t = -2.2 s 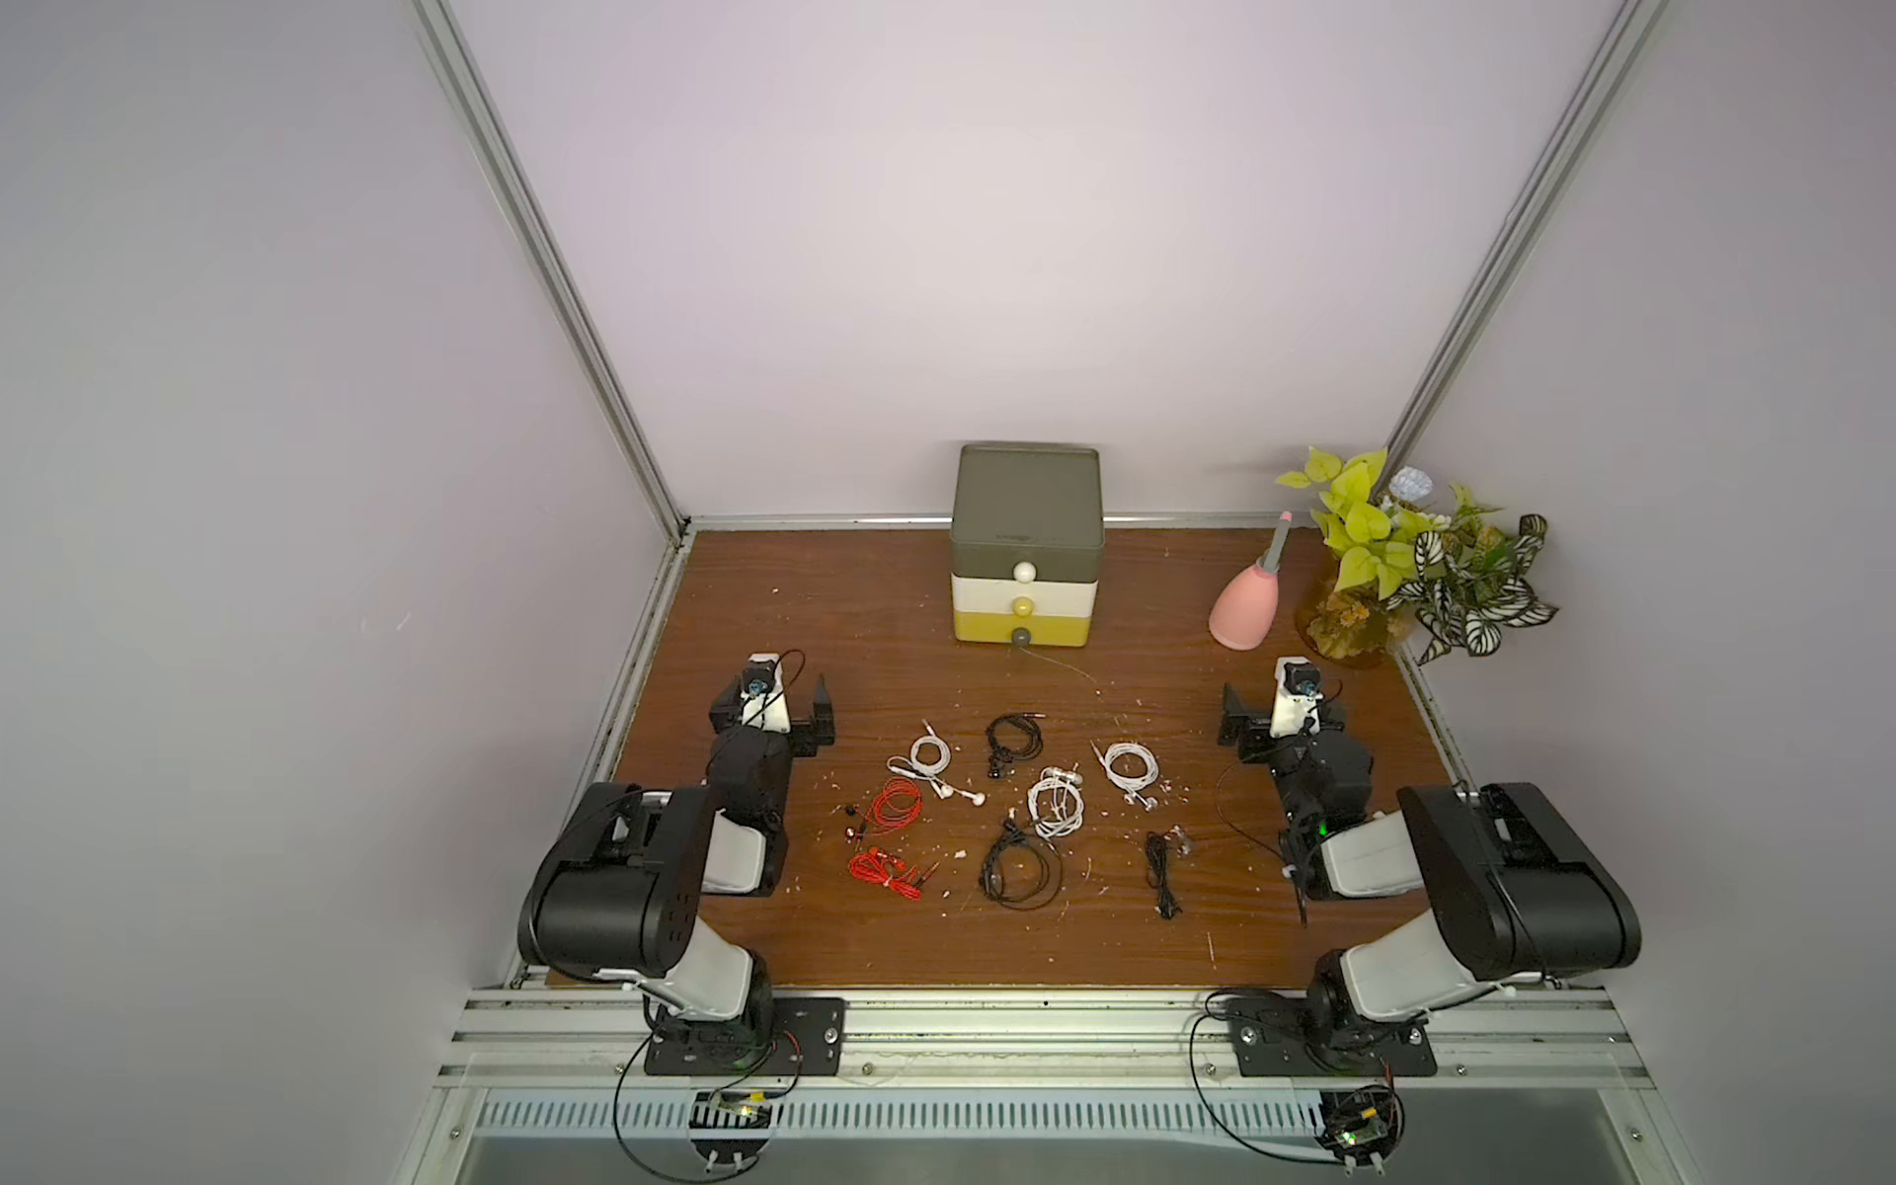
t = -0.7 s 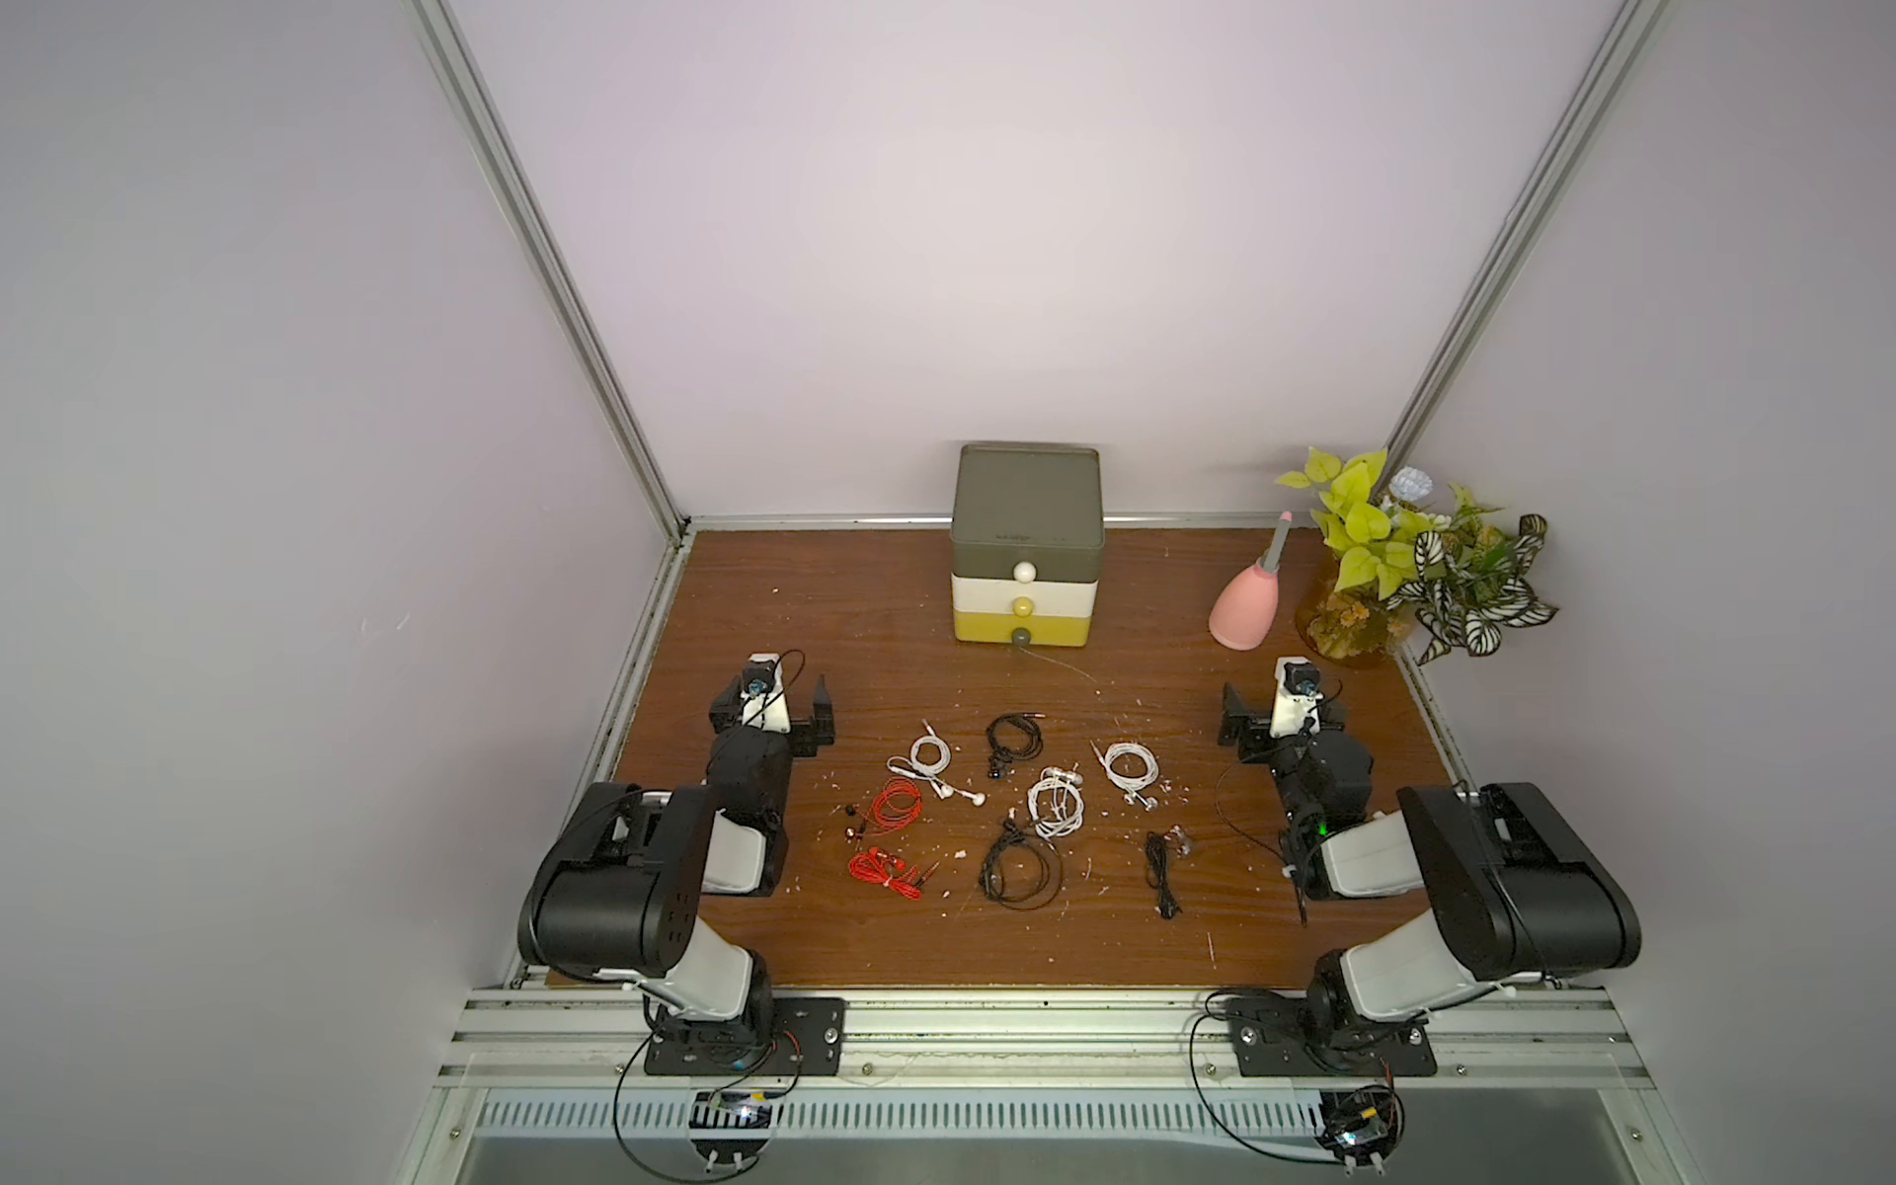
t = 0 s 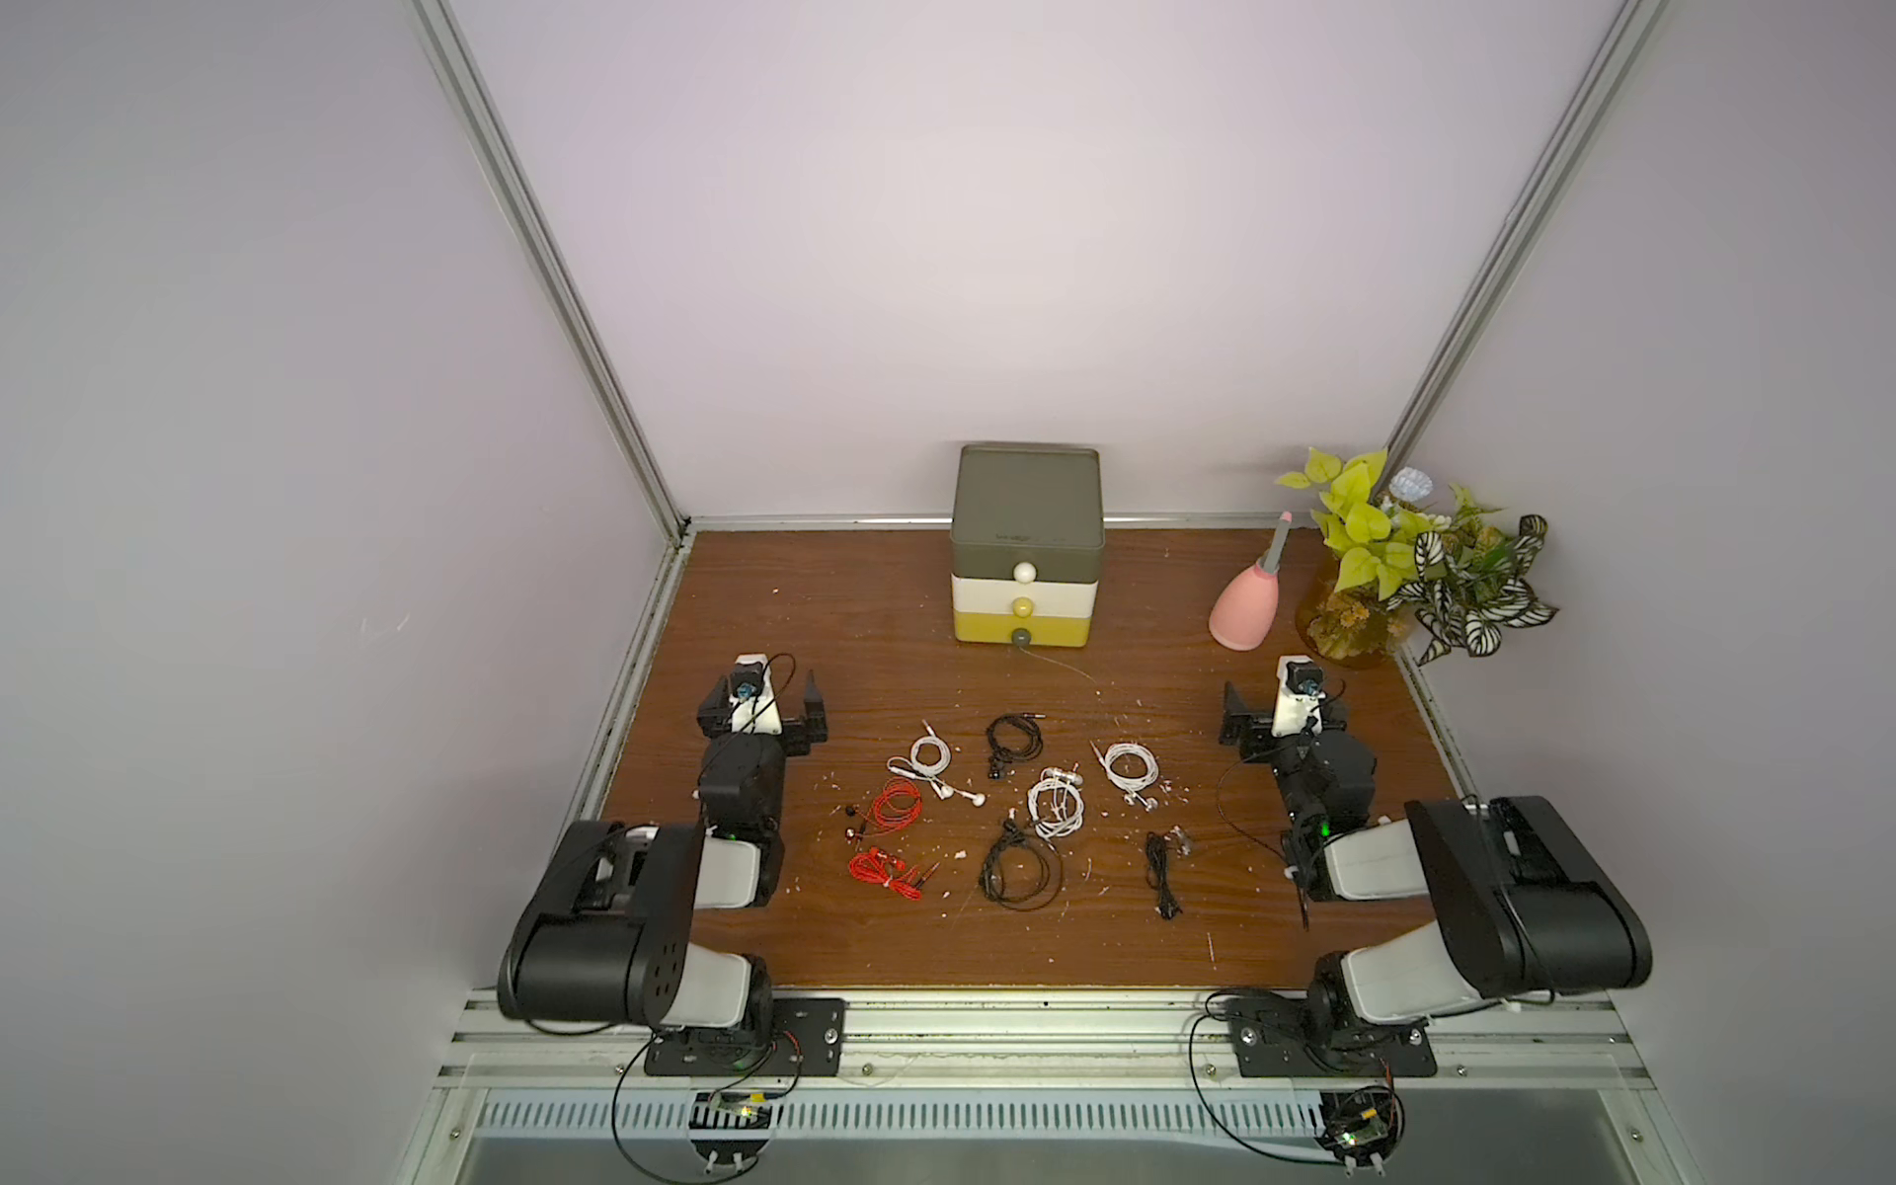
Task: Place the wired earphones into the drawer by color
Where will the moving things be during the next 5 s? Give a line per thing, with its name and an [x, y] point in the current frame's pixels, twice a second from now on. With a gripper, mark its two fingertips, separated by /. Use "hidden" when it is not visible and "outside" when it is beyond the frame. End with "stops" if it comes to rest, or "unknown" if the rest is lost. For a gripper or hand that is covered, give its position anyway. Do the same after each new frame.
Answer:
robot's left gripper: [735, 677]/[808, 671] [715, 635]/[789, 622] [807, 622]/[869, 612] [925, 606]/[986, 594] [979, 599]/[1021, 575] [1012, 595]/[1038, 573] [1019, 587]/[1038, 568] [1024, 574]/[1038, 561] [1026, 573]/[1035, 564] [1025, 573]/[1031, 567] [1020, 588]/[1026, 583]
robot's right gripper: [1228, 682]/[1300, 680] [1225, 621]/[1294, 622] [1147, 644]/[1196, 644] [1144, 668]/[1193, 667] [1151, 667]/[1202, 665] stops

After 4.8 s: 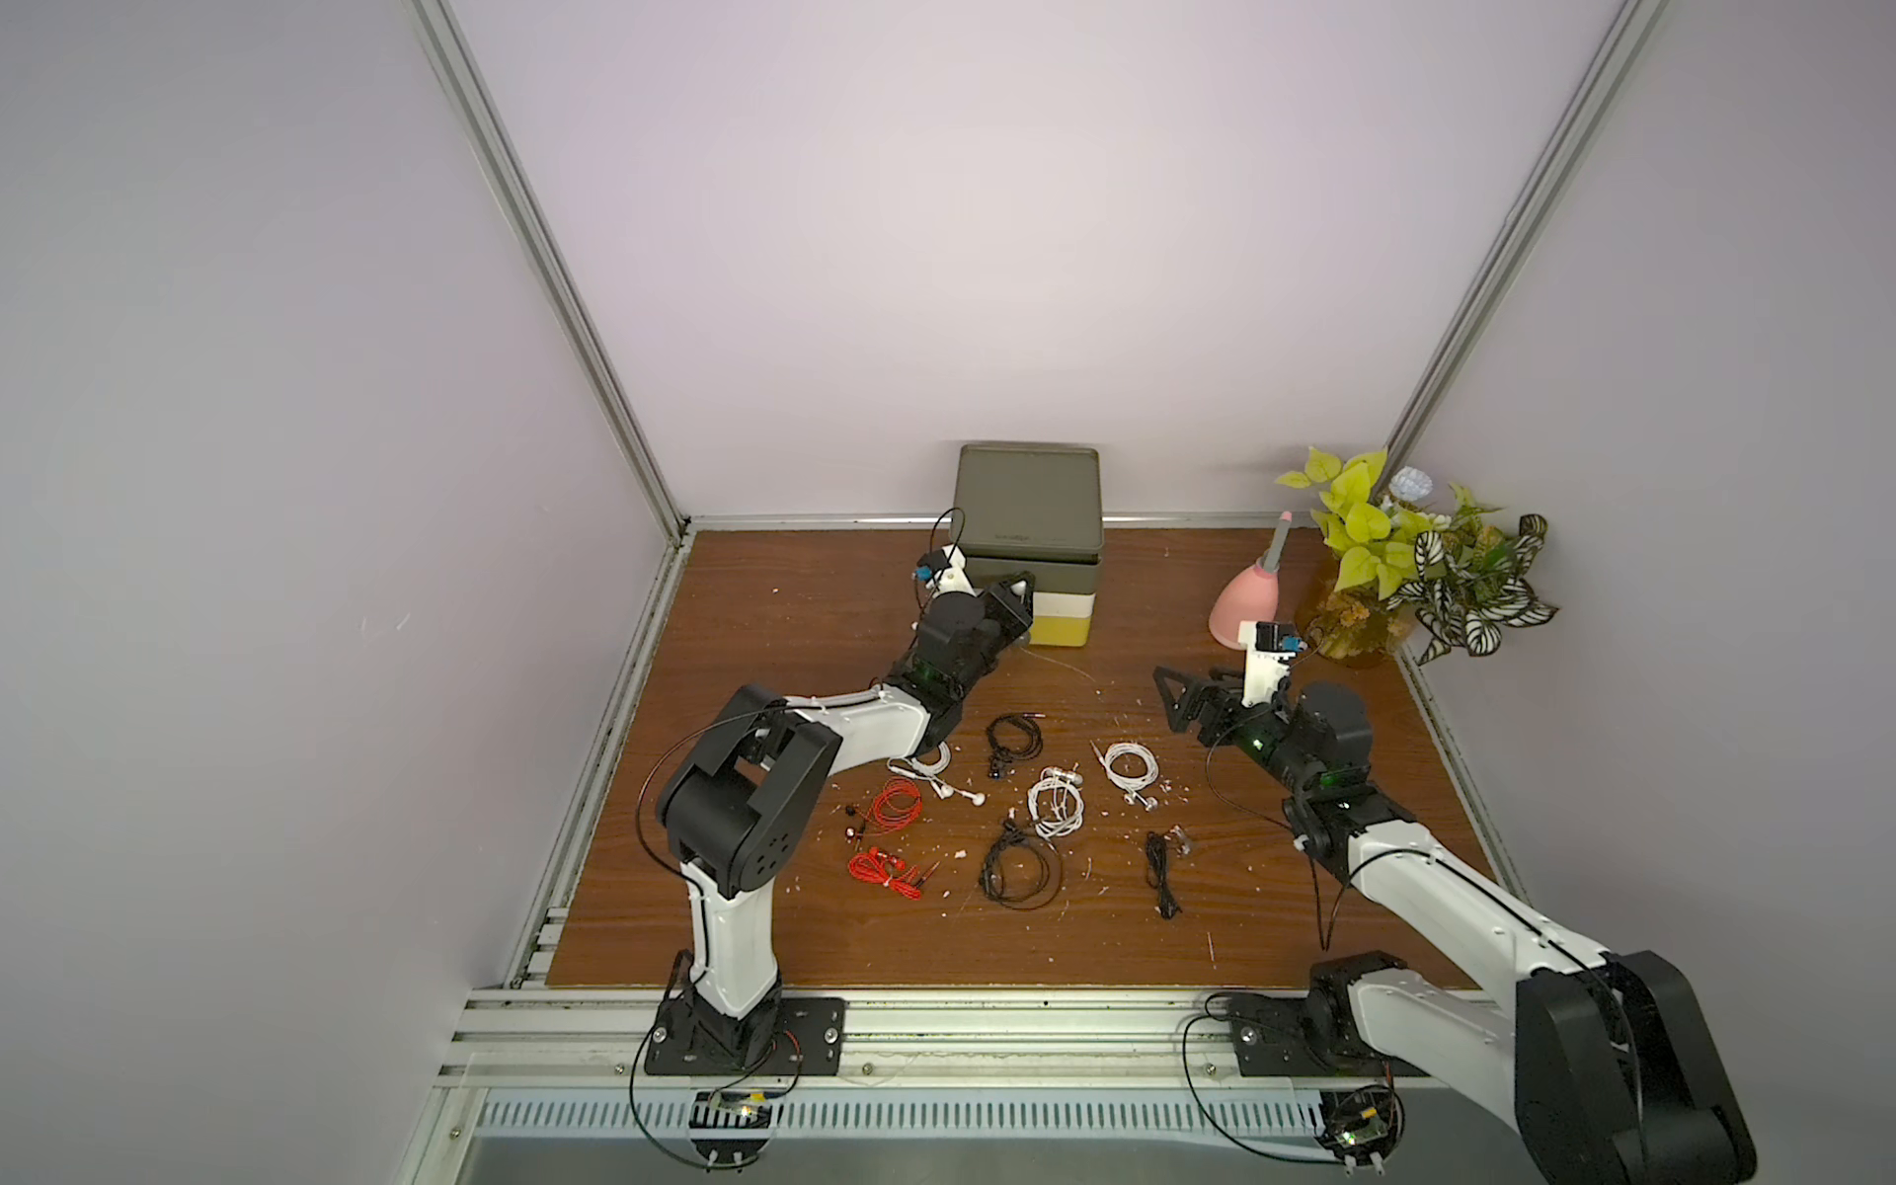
white coiled earphones: [1129, 770] [1129, 770] [1129, 770] [1129, 770] [1129, 770] [1129, 770] [1129, 770] [1129, 770] [1129, 770] [1129, 770] [1138, 729]
robot's left gripper: [1021, 581]/[1027, 576] [1016, 605]/[1022, 599] [1013, 627]/[1019, 622] [1012, 644]/[1017, 639] [1001, 648]/[1025, 627] [945, 683]/[993, 660] [882, 715]/[949, 703] [852, 752]/[922, 747] [839, 763]/[910, 769] stops
robot's right gripper: [1156, 669]/[1208, 667] [1158, 668]/[1210, 666] [1159, 667]/[1211, 666] [1159, 667]/[1212, 666] [1159, 668]/[1211, 667] [1146, 687]/[1195, 686] [1124, 733]/[1171, 730] [1136, 755]/[1171, 755] [1136, 756]/[1161, 756] stops

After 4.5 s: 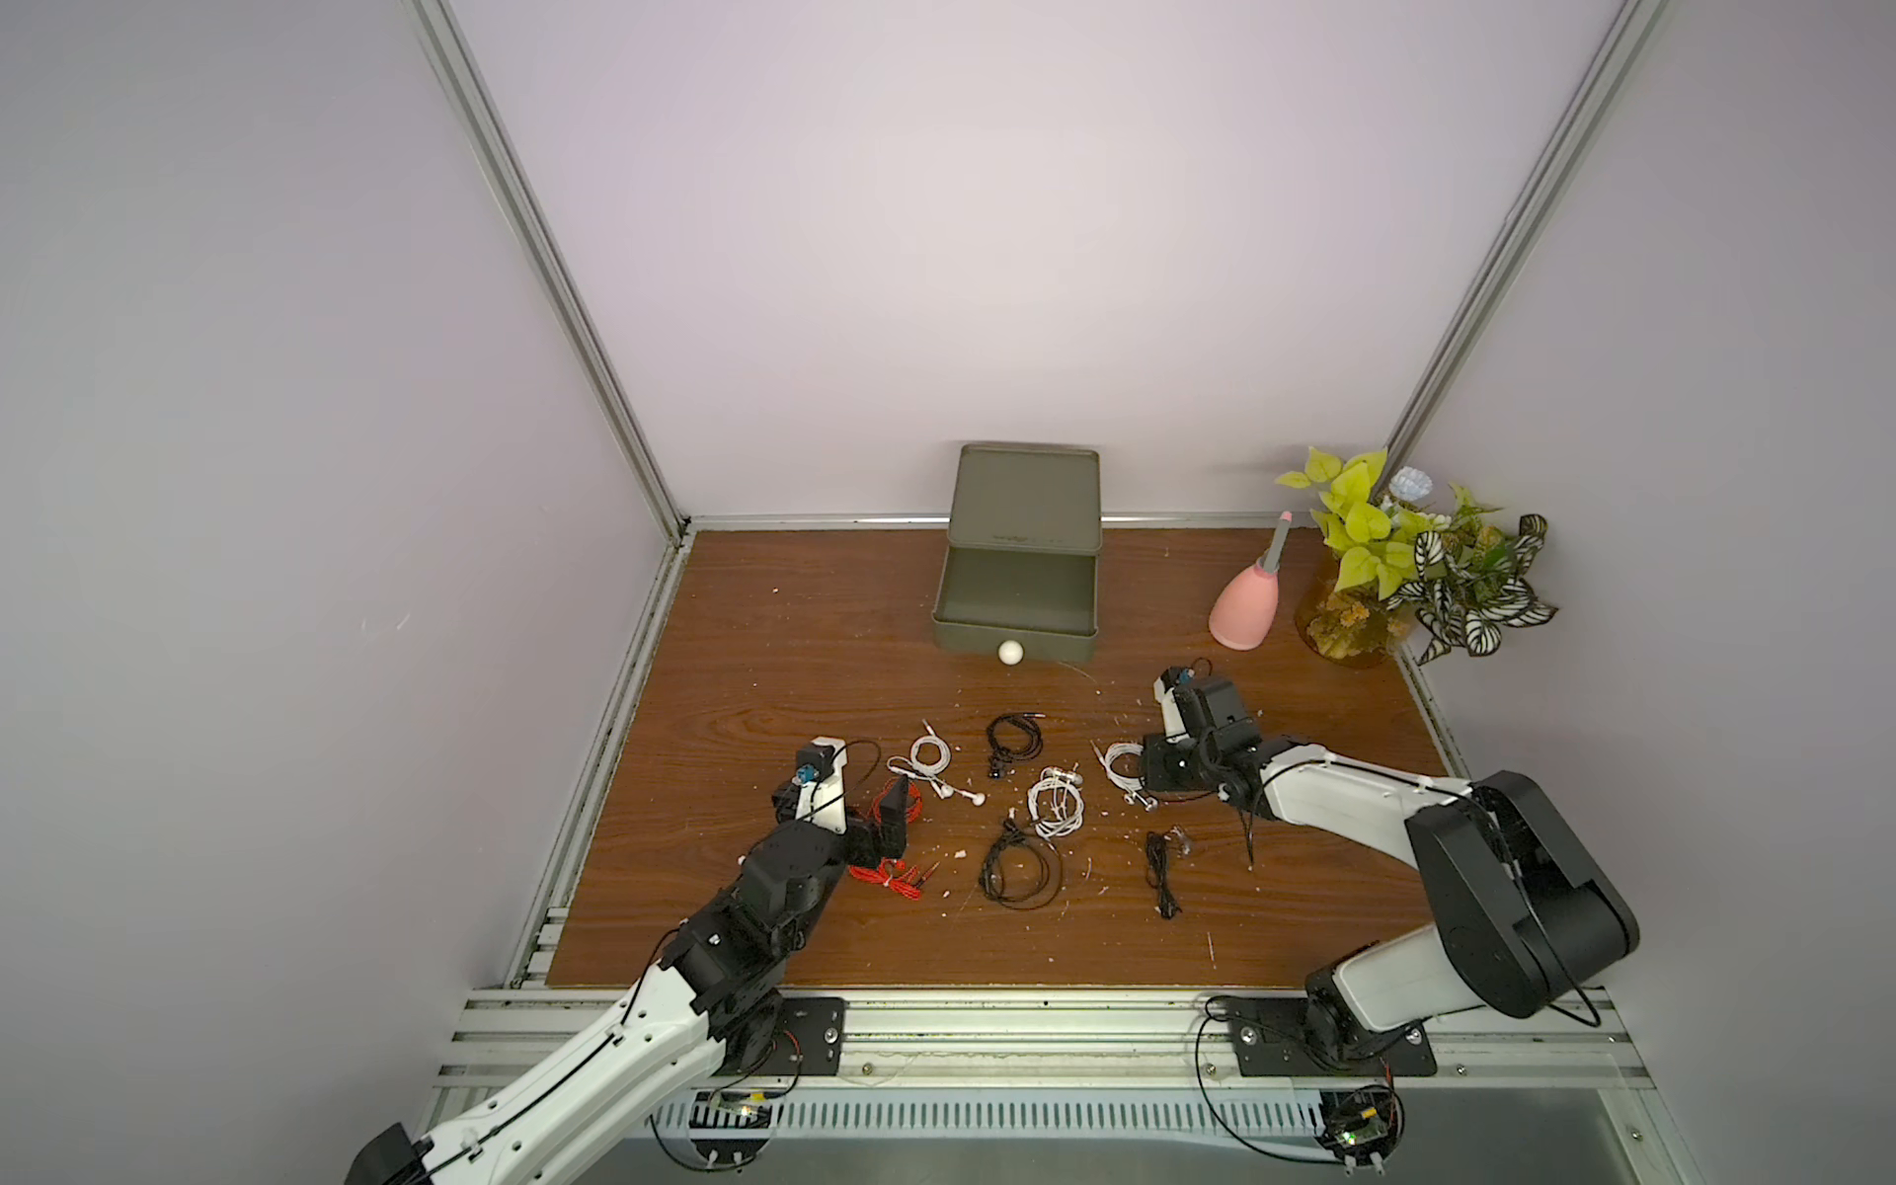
white coiled earphones: [1129, 770] [1138, 729] [1147, 687] [1155, 646] [1105, 578] [1040, 569] [1016, 595] stops
robot's right gripper: [1141, 757]/[1150, 757] [1146, 756]/[1147, 756] [1163, 714]/[1164, 714] [1180, 629]/[1181, 629] [1129, 559]/[1130, 559] [1060, 550]/[1061, 550] [1036, 578]/[1036, 578] [1024, 577]/[1051, 570] [1073, 622]/[1132, 603] [1105, 767]/[1159, 751] [1079, 811]/[1125, 799]

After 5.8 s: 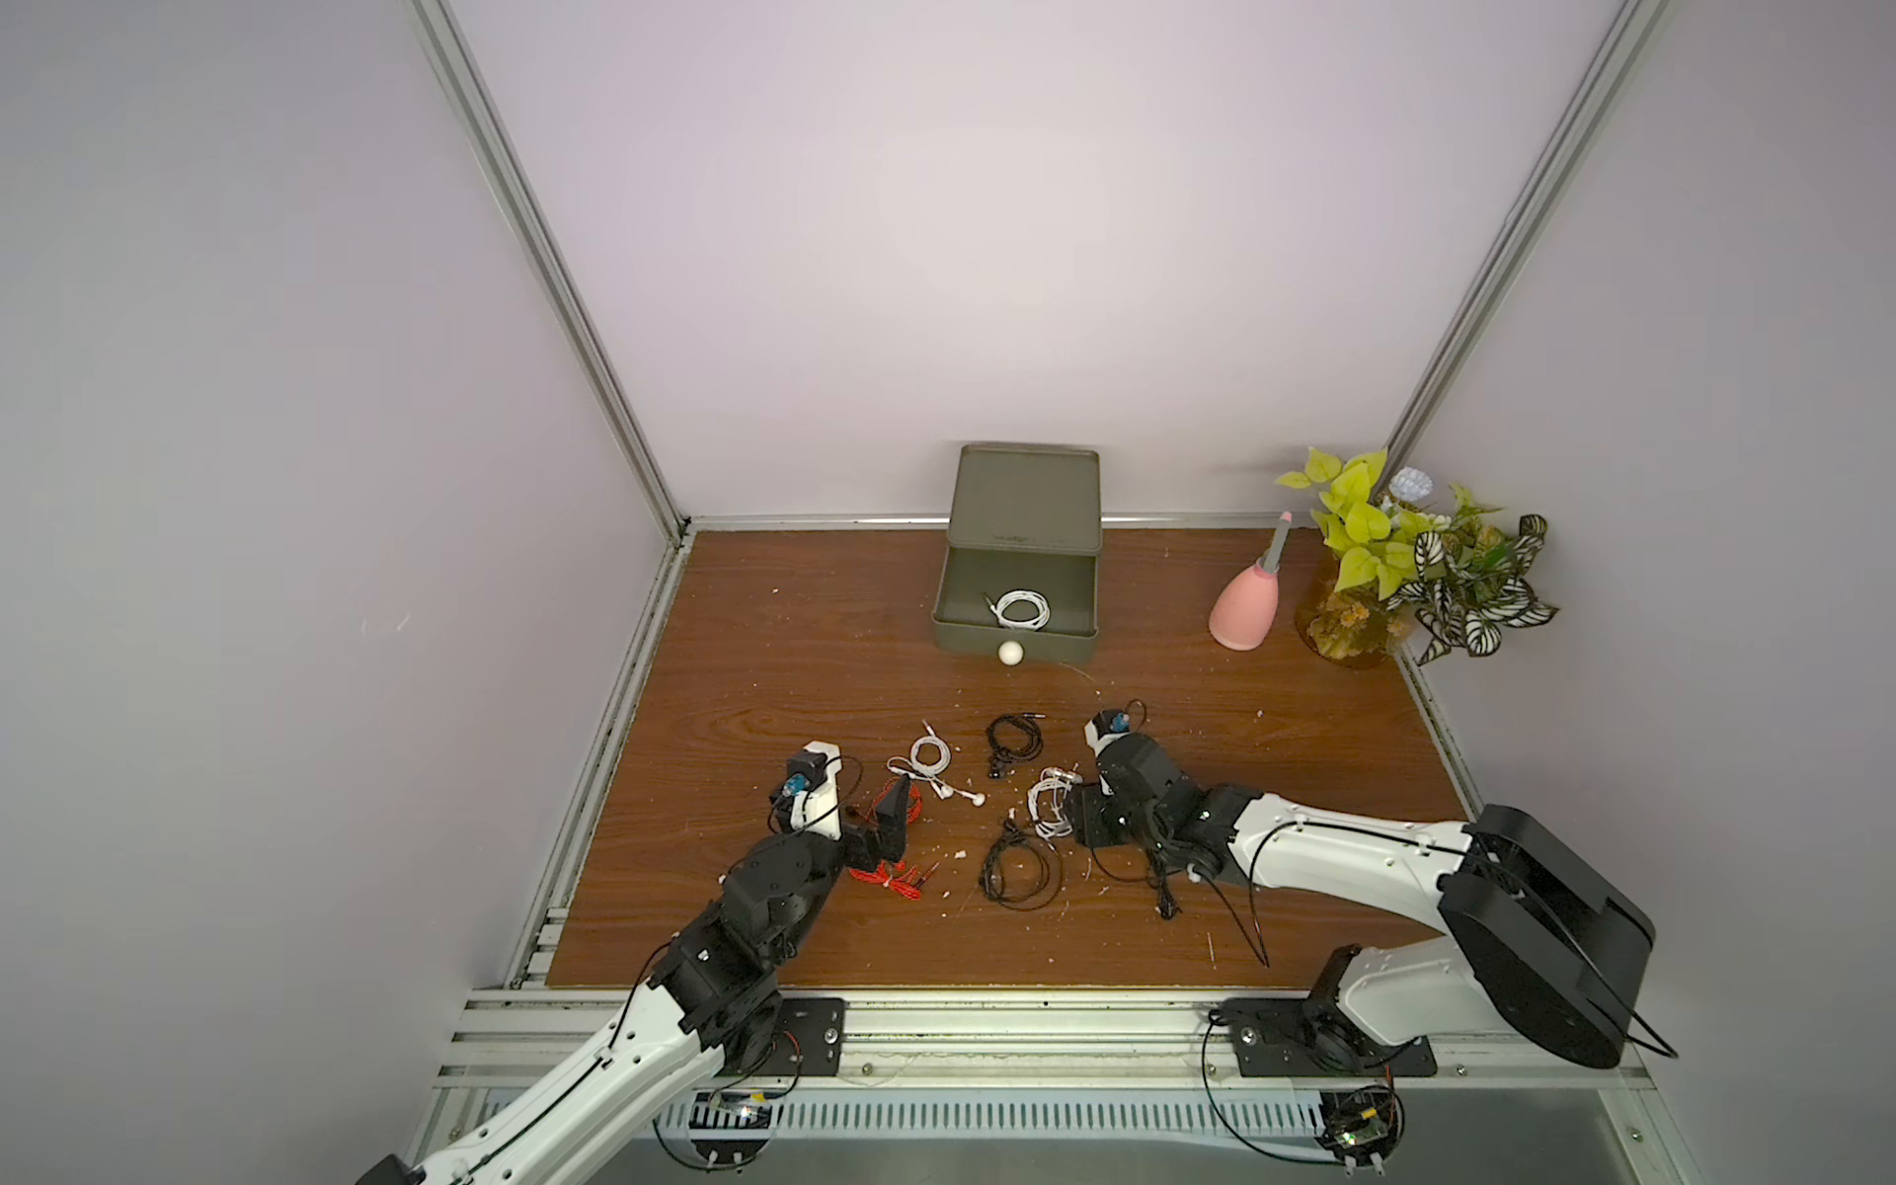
white loosely bundled earphones: [1055, 803] [1055, 803] [1055, 803] [1055, 804] [1056, 804] [1070, 780] [1085, 756] [1074, 696] [1056, 626] [1039, 579] [1026, 596]
robot's right gripper: [1062, 803]/[1092, 800] [1055, 798]/[1078, 795] [1067, 802]/[1090, 800] [1066, 801]/[1079, 798] [1077, 800]/[1079, 800] [1083, 784]/[1084, 784] [1107, 746]/[1109, 746] [1099, 685]/[1100, 685] [1086, 593]/[1088, 593] [1057, 566]/[1058, 566] [1044, 577]/[1047, 576]

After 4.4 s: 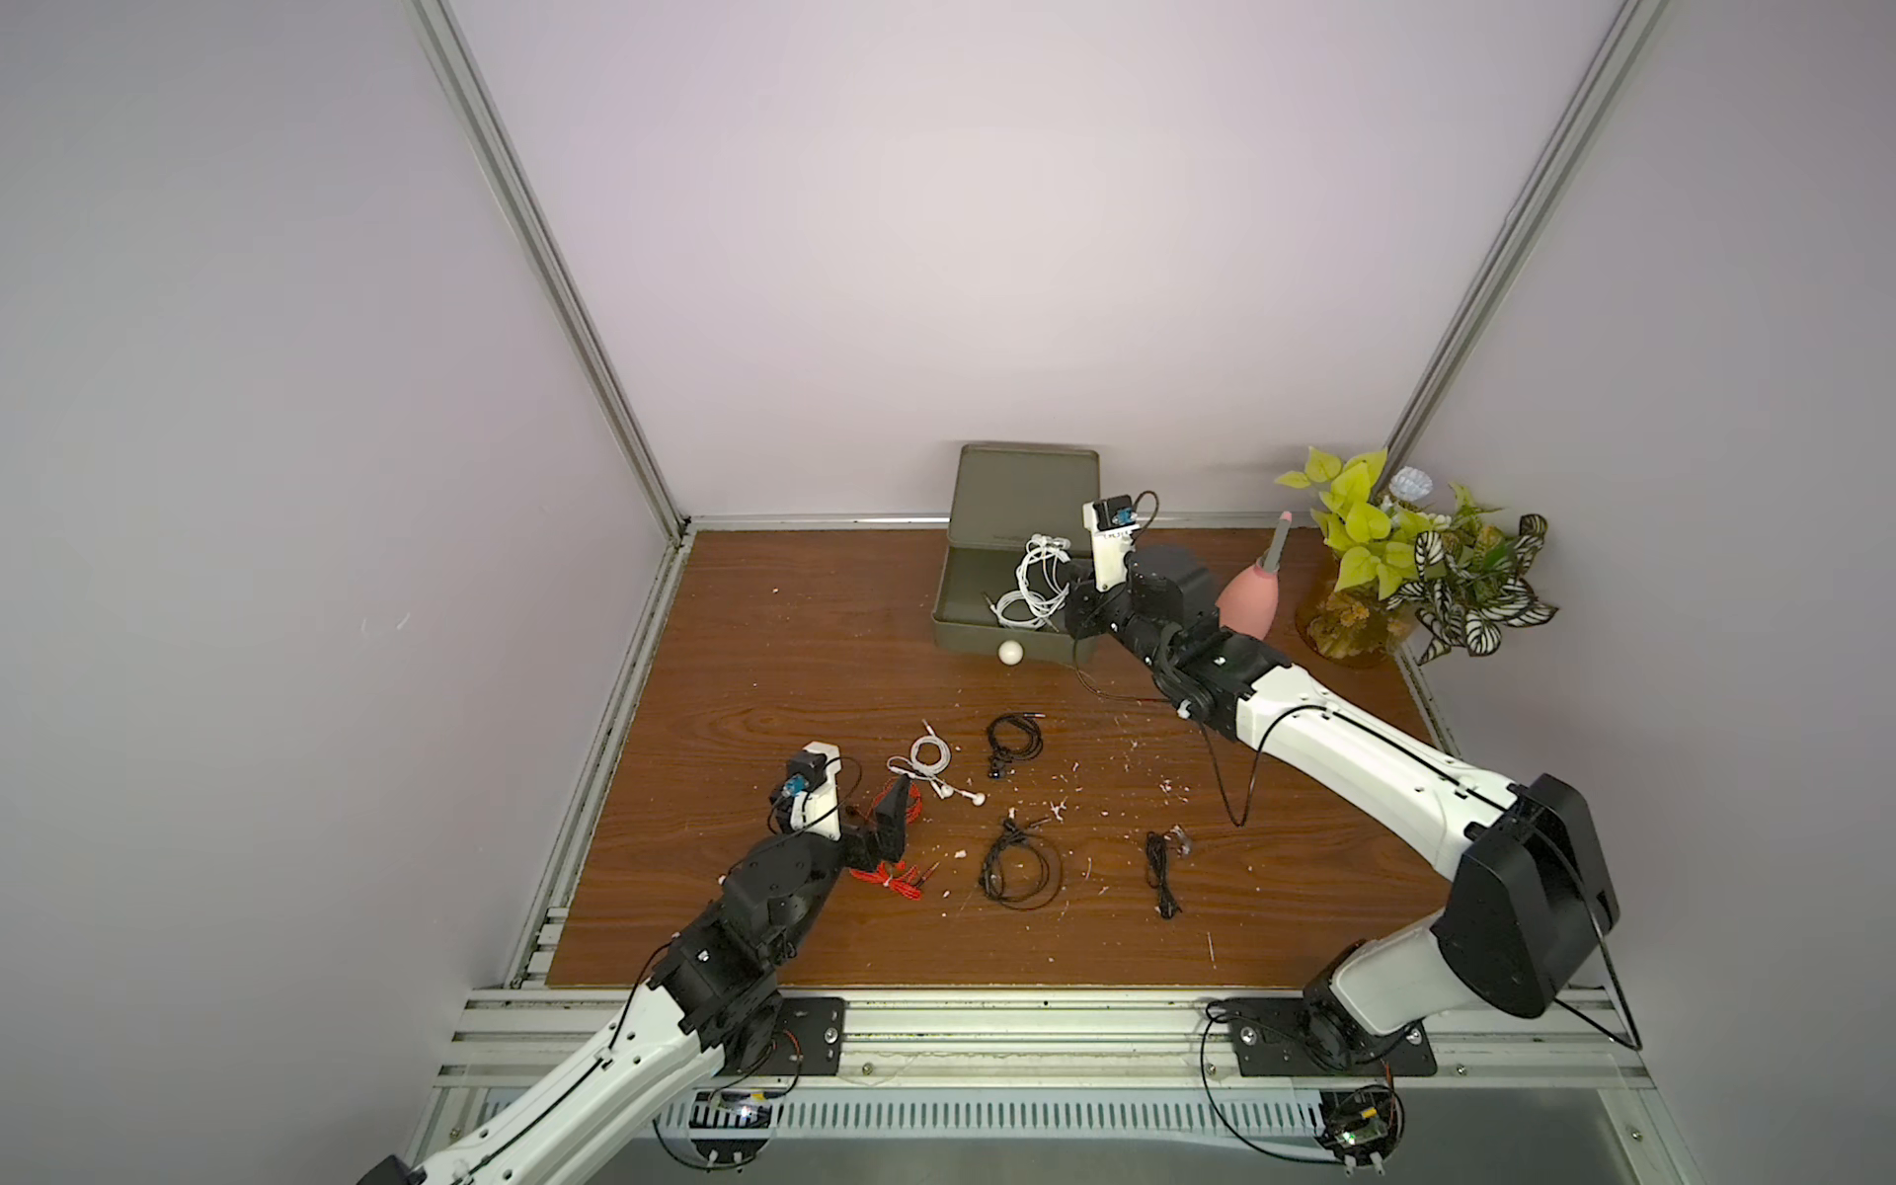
robot's left gripper: [837, 763]/[906, 777] [837, 763]/[906, 777] [840, 767]/[909, 781] [861, 734]/[933, 737] [874, 746]/[942, 745] [890, 739]/[942, 740] [901, 751]/[937, 752] [907, 752]/[931, 753] [920, 746]/[927, 746] [920, 738]/[920, 738] [902, 712]/[902, 712]
robot's right gripper: [1066, 563]/[1067, 562] [1046, 577]/[1047, 576] [1038, 569]/[1069, 561] [1107, 630]/[1174, 614] [1137, 729]/[1205, 710] stops

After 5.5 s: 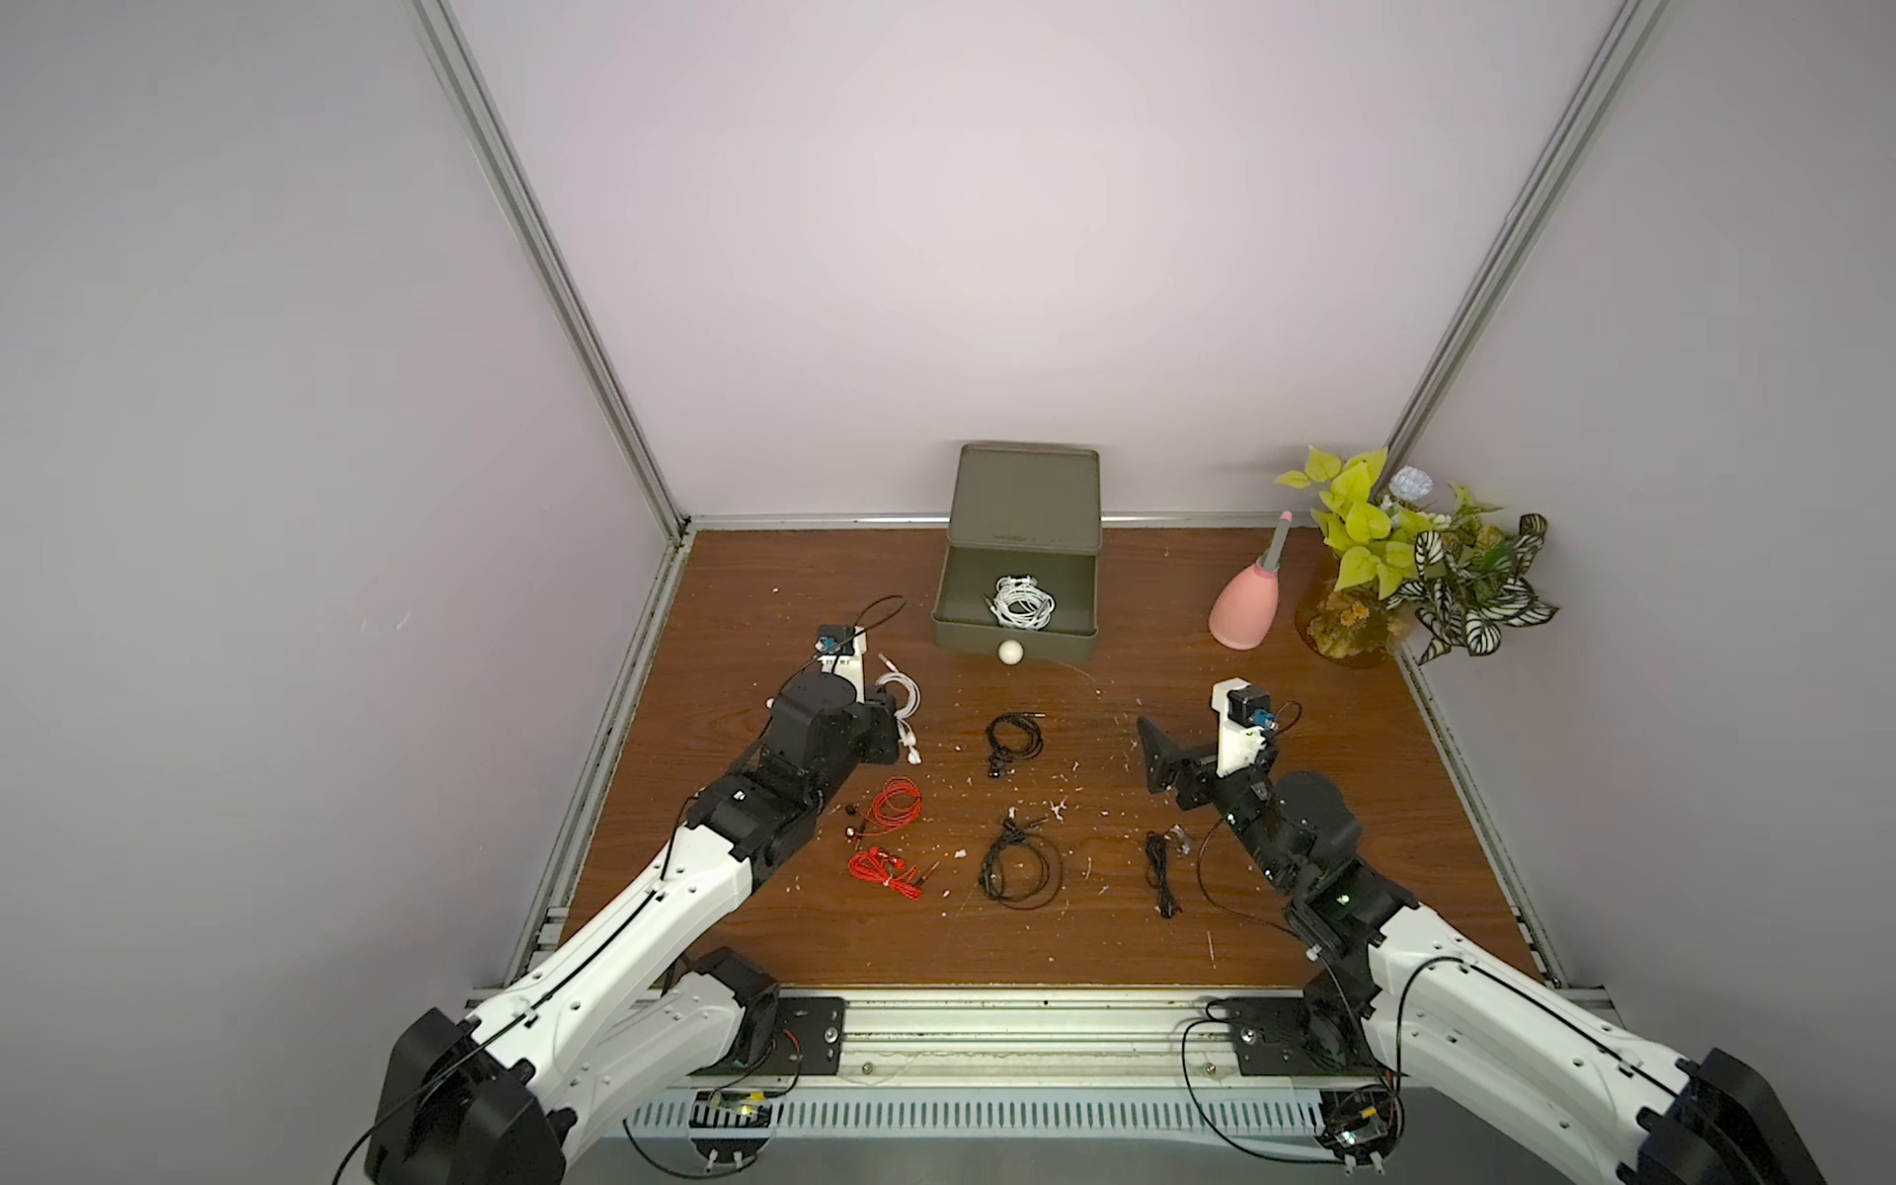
white small-loop earphones: [898, 702] [910, 634] [950, 571] [983, 563] [995, 577] [986, 592] [986, 592] [986, 592] [986, 592] [987, 587] [989, 573]
robot's left gripper: [884, 687]/[884, 687] [895, 619]/[895, 619] [936, 552]/[936, 552] [980, 534]/[980, 534] [993, 554]/[993, 554] [969, 538]/[1014, 546] [903, 596]/[971, 609] [867, 693]/[932, 706] stops
robot's right gripper: [1139, 720]/[1206, 700] [1139, 720]/[1206, 700] [1139, 722]/[1206, 702] [1139, 722]/[1206, 702] [1139, 722]/[1206, 702] [1135, 724]/[1201, 702] [1102, 703]/[1164, 676] [1083, 676]/[1147, 651] [1057, 657]/[1121, 622] [1052, 633]/[1118, 602] [1046, 615]/[1112, 587]

